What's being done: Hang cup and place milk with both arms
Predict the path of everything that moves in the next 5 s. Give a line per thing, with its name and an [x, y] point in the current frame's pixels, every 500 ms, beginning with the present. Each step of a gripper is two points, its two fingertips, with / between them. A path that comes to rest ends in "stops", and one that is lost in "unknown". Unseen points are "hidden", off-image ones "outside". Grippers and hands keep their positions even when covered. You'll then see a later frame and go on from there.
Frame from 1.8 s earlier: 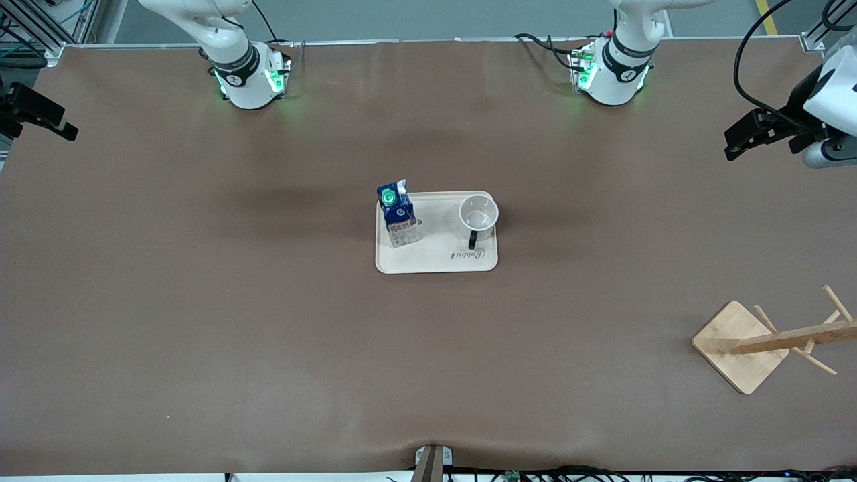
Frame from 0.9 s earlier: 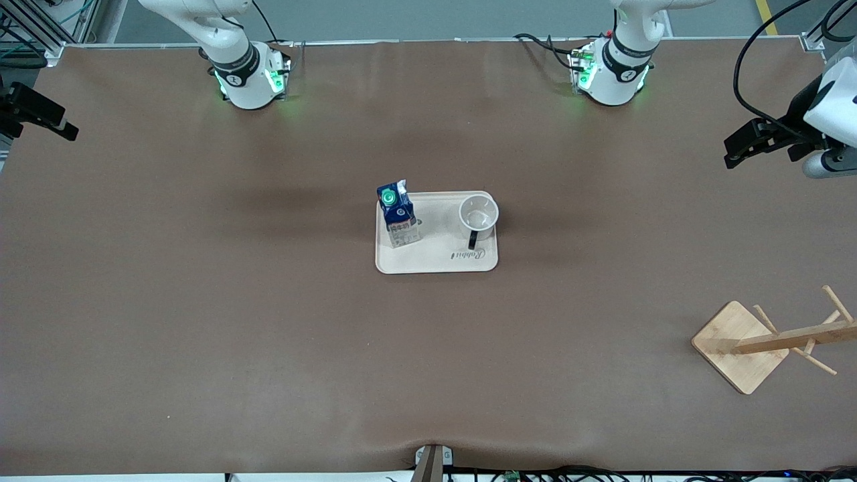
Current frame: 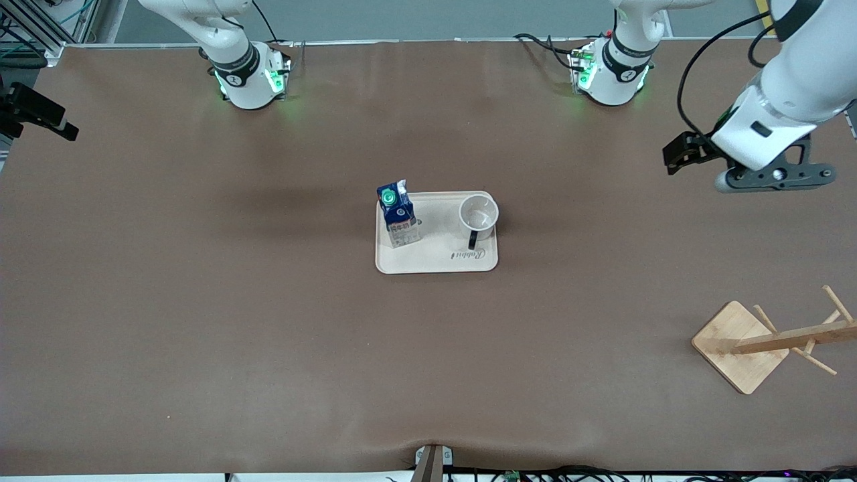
robot's left gripper: [670, 170]/[725, 168] [590, 187]/[638, 185] [537, 197]/[580, 200] [510, 203]/[545, 209] [494, 206]/[525, 213] [491, 211]/[521, 217] [485, 209]/[516, 216] [483, 209]/[514, 216] [483, 213]/[513, 220] [481, 215]/[505, 221] [489, 220]/[493, 221]

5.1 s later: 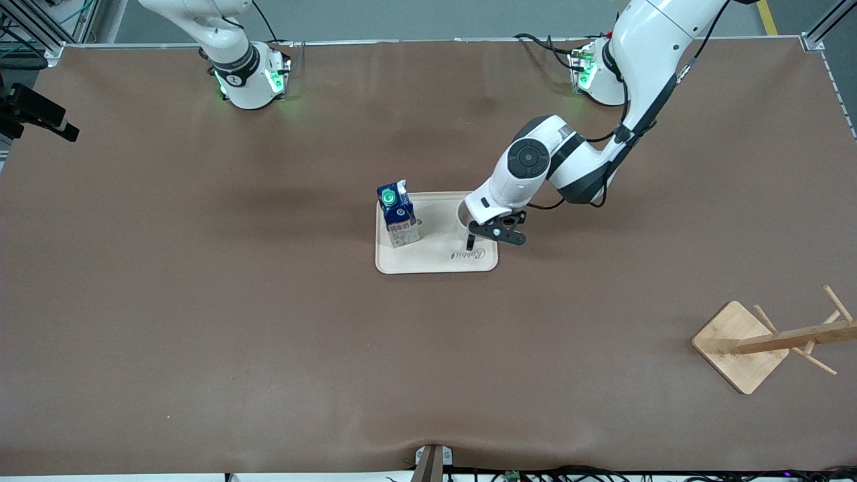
white smiley mug: [477, 220] [497, 228] [527, 237] [585, 245] [643, 254] [675, 253] [713, 248] [767, 235] [805, 232] [808, 248] [817, 255]
robot's left gripper: [490, 220]/[492, 221] [490, 230]/[492, 231] [552, 235]/[555, 235] [607, 251]/[611, 251] [677, 254]/[681, 254] [702, 253]/[706, 254] [738, 249]/[742, 249] [798, 237]/[802, 238] [836, 236]/[840, 237] [839, 257]/[843, 258] [849, 262]/[852, 263]
robot's right gripper: [23, 133]/[75, 136] [23, 133]/[75, 136] [25, 133]/[75, 136] [23, 133]/[73, 136] [28, 134]/[77, 136] [27, 134]/[77, 136] [25, 133]/[75, 136] [25, 133]/[74, 136] [27, 135]/[76, 138] [85, 159]/[133, 156] [182, 195]/[228, 188]

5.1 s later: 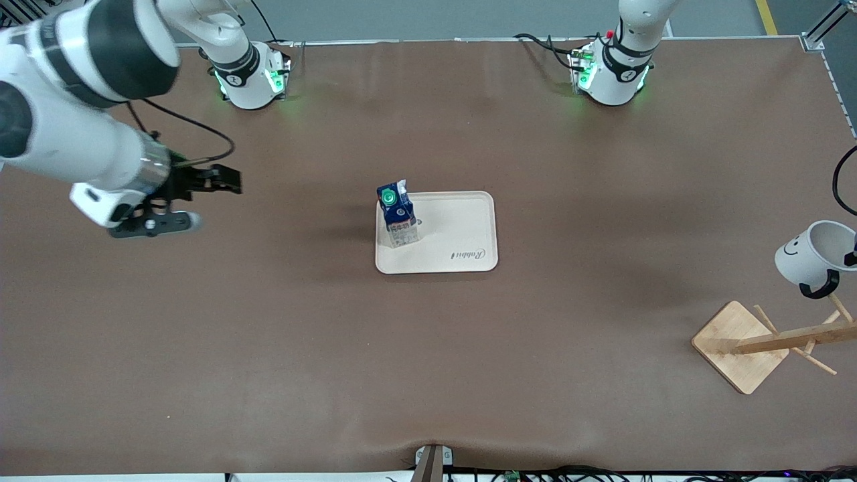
white smiley mug: [818, 256] [822, 262] [816, 282] [809, 302] [800, 317] [801, 314] [808, 302] [806, 306] [801, 311] [802, 310] [808, 303]
blue and white milk carton: [399, 214] [399, 214] [399, 214] [399, 214] [399, 214] [399, 214] [399, 214] [402, 218] hidden [262, 233] [216, 234]
robot's left gripper: [850, 262]/[854, 263] [855, 268]/outside [851, 273]/outside [842, 267]/outside [809, 248]/outside [788, 232]/[840, 229] [784, 230]/[836, 227] [779, 227]/[835, 224] [783, 203]/[845, 197] [766, 187]/[828, 183] [745, 177]/[803, 175]
robot's right gripper: [194, 195]/[240, 188] [293, 200]/[337, 195] [349, 203]/[391, 197] [370, 201]/[410, 193] [376, 204]/[414, 194] [375, 207]/[413, 195] [377, 210]/[413, 198] [386, 213]/[407, 205] [354, 212]/[376, 206] [249, 229]/[273, 228] [188, 230]/[211, 233]

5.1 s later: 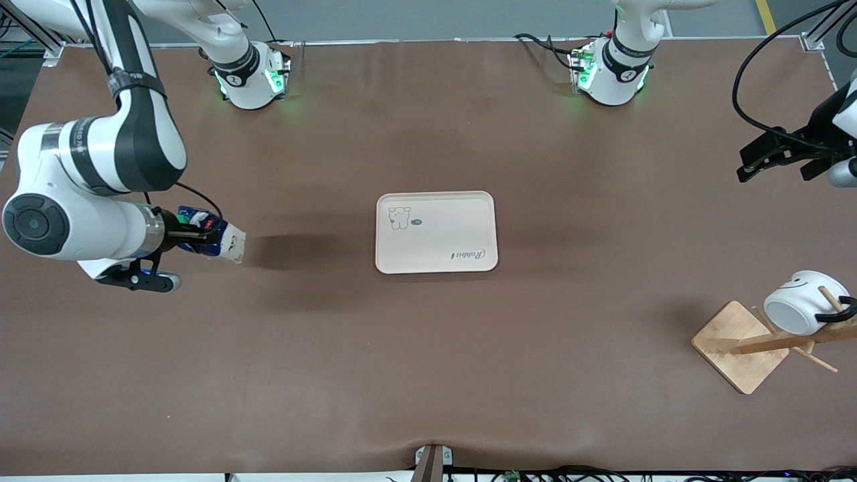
blue and white milk carton: [209, 234] [169, 246] [178, 235] stops
robot's left gripper: [742, 178]/[800, 176] [717, 184]/[774, 185] [730, 183]/[786, 182] [736, 180]/[793, 177] [737, 176]/[795, 173] [739, 173]/[797, 170] [742, 170]/[800, 167] stops
robot's right gripper: [184, 231]/[207, 234] [141, 241]/[162, 242] [150, 230]/[170, 231] [156, 229]/[175, 229] [155, 227]/[181, 227] [156, 226]/[185, 226] [144, 224]/[181, 224] [117, 225]/[158, 225] [57, 222]/[107, 220] [37, 170]/[92, 170] [27, 128]/[84, 131]

